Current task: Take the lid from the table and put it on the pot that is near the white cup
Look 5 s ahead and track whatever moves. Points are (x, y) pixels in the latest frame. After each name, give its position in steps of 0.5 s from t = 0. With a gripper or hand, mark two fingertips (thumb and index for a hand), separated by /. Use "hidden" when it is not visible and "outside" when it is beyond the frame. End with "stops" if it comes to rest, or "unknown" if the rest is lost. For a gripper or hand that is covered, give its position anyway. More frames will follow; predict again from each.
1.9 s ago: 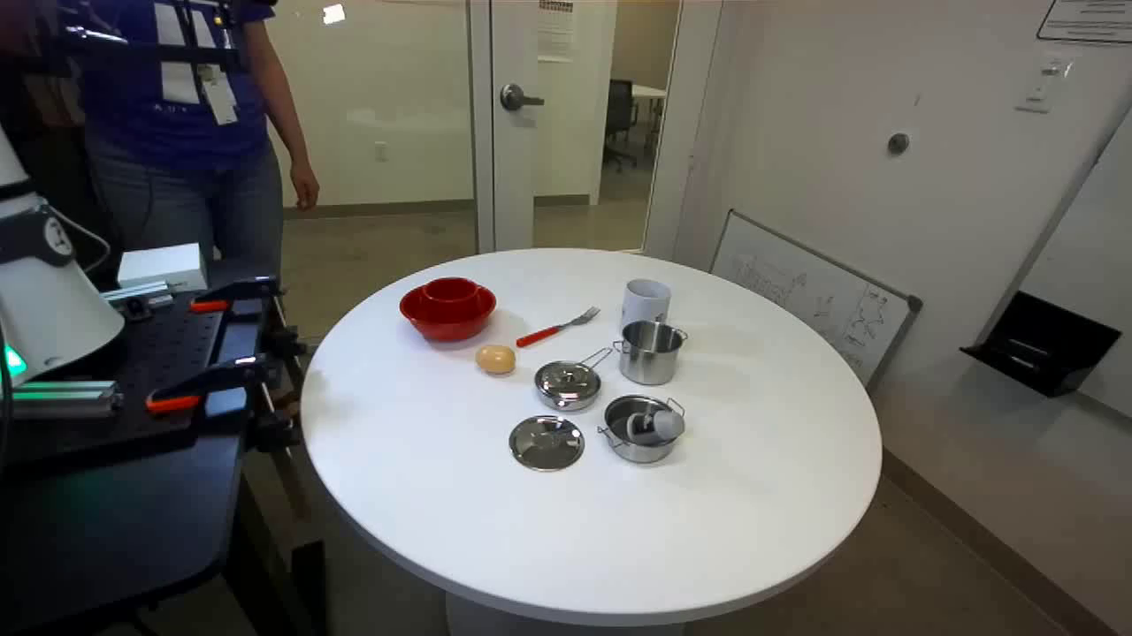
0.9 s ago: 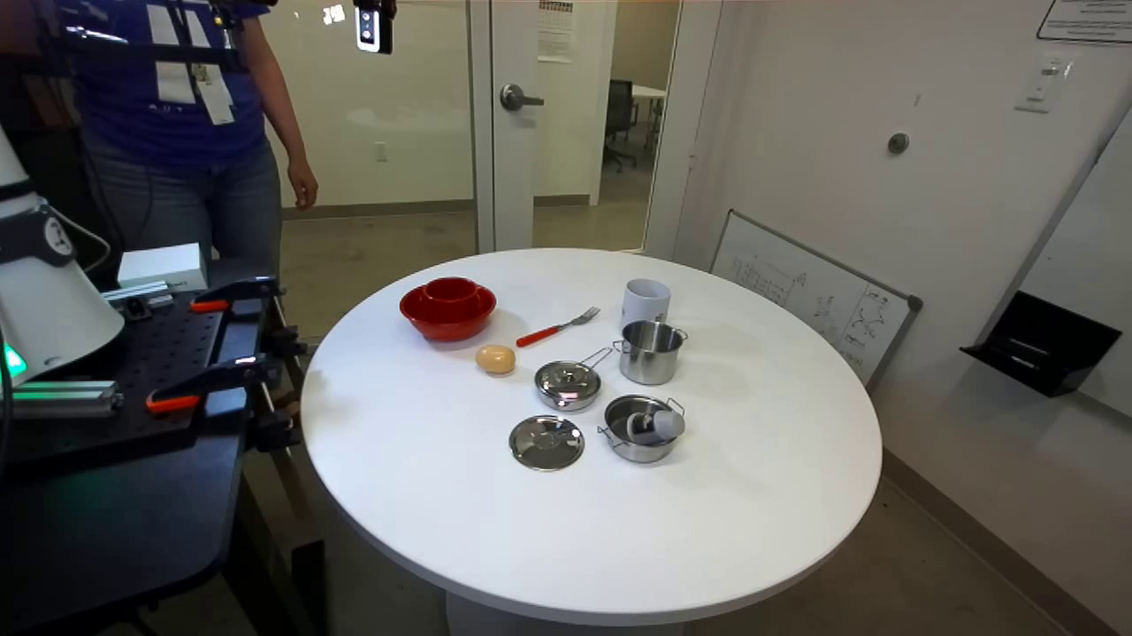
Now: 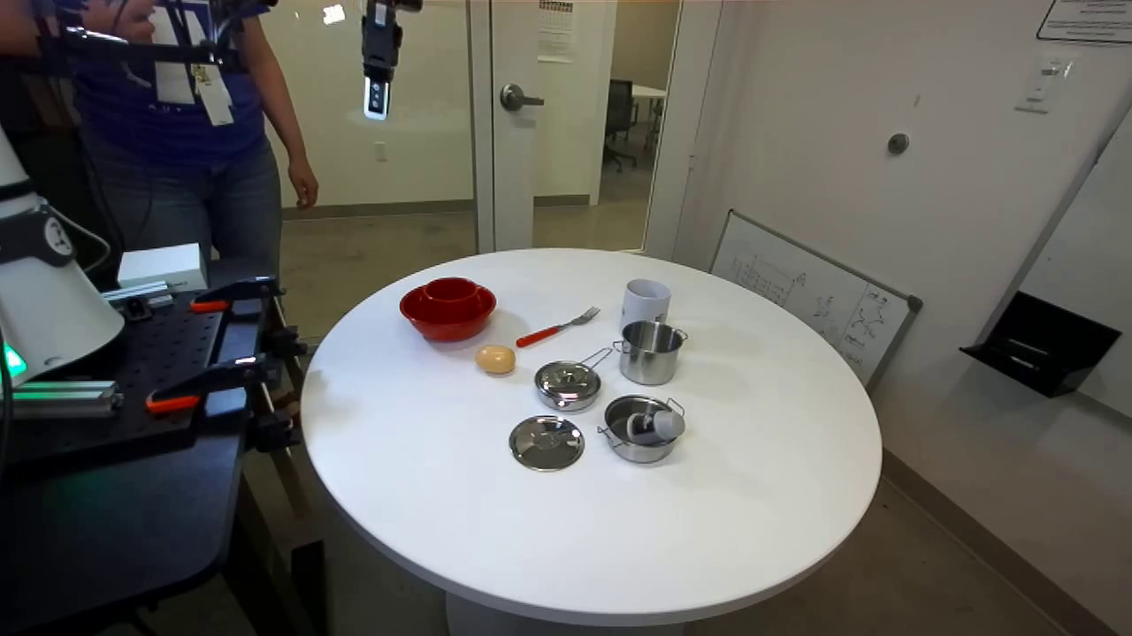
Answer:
human hand on the left: (150, 5)/(156, 27) (199, 66)/(193, 93) (204, 90)/(233, 101) outside outside (117, 5)/(129, 25) (138, 4)/(150, 23) (153, 15)/(170, 27) (164, 23)/(176, 38) (173, 30)/(179, 49) (171, 29)/(178, 49)
gripper: (379, 120)/(382, 116) (414, 226)/(394, 201) (443, 301)/(419, 267) (476, 324)/(448, 291) (481, 323)/(453, 289) (510, 378)/(481, 341) (525, 419)/(495, 378) (545, 427)/(514, 386) (551, 445)/(525, 403) (552, 457)/(532, 419) (547, 453)/(540, 438)

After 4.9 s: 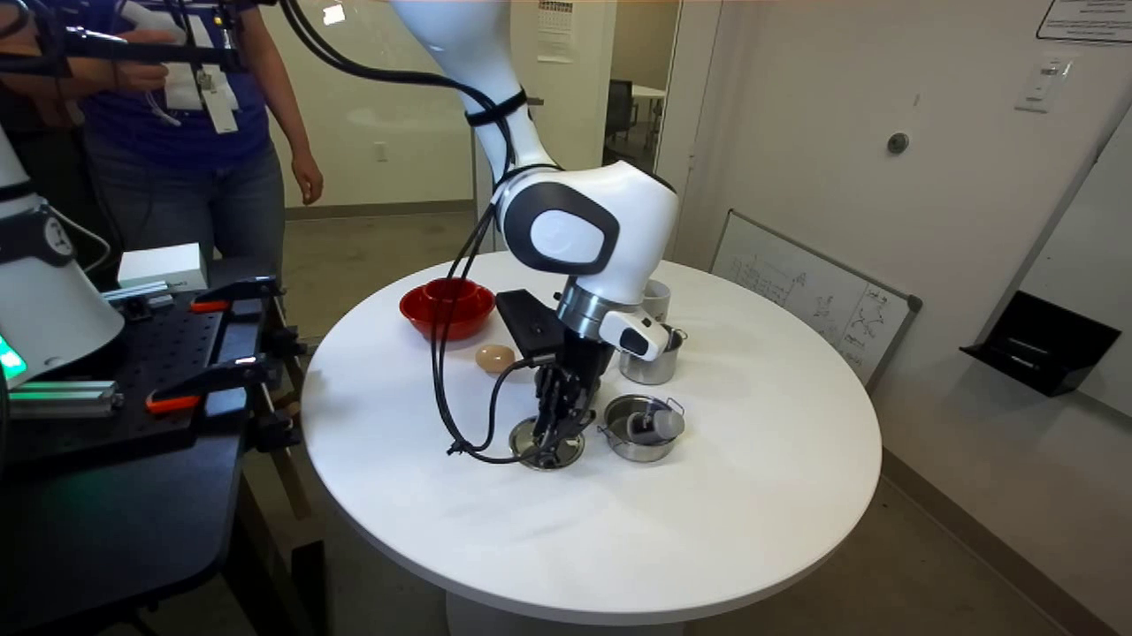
round steel lid: (547, 442) (548, 447) (552, 417) (556, 385) (563, 353) (589, 325) (626, 330) (644, 332) stops
human hand on the left: (173, 30)/(179, 49) (157, 25)/(172, 44) (156, 17)/(172, 33) (156, 9)/(173, 21) (168, 2)/(186, 11) (259, 0)/(282, 11) (283, 0)/(306, 12) (303, 0)/(321, 12) (310, 3)/(330, 17) outside outside
gripper: (548, 454)/(539, 436) (543, 447)/(543, 446) (542, 436)/(542, 435) (534, 393)/(534, 393) (558, 352)/(557, 351) (586, 324)/(586, 323) (624, 330)/(623, 330) (643, 330)/(642, 330) stops

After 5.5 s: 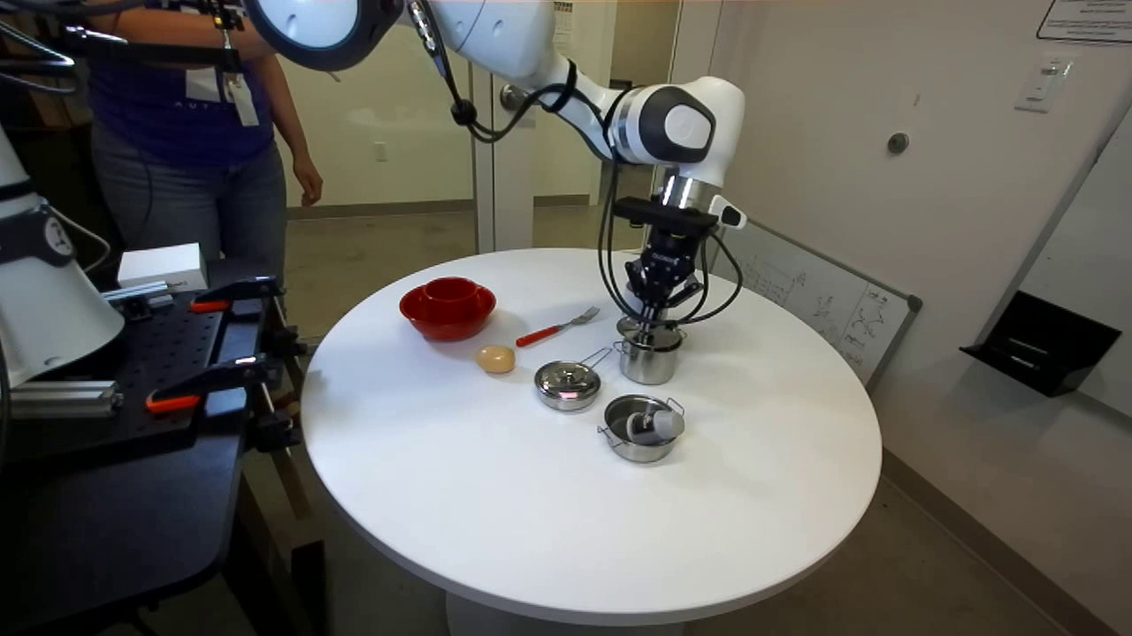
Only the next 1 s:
gripper: (648, 332)/(647, 332) (654, 341)/(634, 333) (671, 340)/(625, 324)

